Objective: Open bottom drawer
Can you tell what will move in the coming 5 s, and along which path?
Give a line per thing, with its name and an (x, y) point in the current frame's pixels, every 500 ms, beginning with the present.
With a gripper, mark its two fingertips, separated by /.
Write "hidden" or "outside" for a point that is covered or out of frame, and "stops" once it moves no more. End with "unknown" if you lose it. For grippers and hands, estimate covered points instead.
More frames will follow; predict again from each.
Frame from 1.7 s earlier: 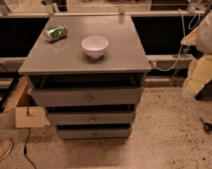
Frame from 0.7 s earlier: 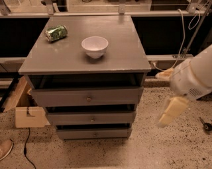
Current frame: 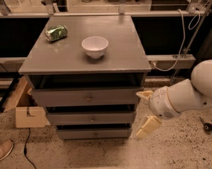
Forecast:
robot gripper with yellow fingers: (136, 94)/(136, 138) (136, 95)/(135, 141) (130, 104)/(130, 146) (121, 115)/(122, 153) (115, 122)/(117, 156) (112, 123)/(114, 157) (108, 125)/(109, 157) (105, 127)/(105, 157) (104, 128)/(104, 157) (106, 128)/(106, 156) (107, 127)/(107, 154)

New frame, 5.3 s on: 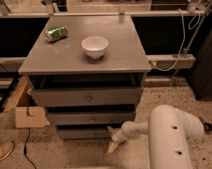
gray drawer with round knob: (94, 131) (94, 131) (94, 131) (94, 131) (94, 134) (93, 137) (93, 138) (93, 137) (93, 136) (93, 136) (93, 139)
robot gripper with yellow fingers: (107, 126)/(108, 152) (109, 125)/(110, 149) (111, 124)/(111, 146) (112, 125)/(111, 142) (114, 129)/(112, 138) (114, 135)/(113, 144) (114, 136)/(113, 146) (114, 135)/(113, 146) (115, 130)/(114, 149) (114, 132)/(116, 156) (115, 139)/(117, 158)

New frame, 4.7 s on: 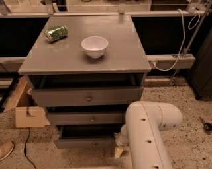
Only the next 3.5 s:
gray drawer with round knob: (93, 136) (93, 140) (93, 145) (93, 146) stops
robot gripper with yellow fingers: (114, 133)/(116, 158) (116, 141)/(117, 159) (118, 150)/(118, 159) (118, 153)/(118, 163) (119, 154)/(119, 164) (118, 154)/(119, 164) (118, 145)/(120, 166) (118, 136)/(122, 167)

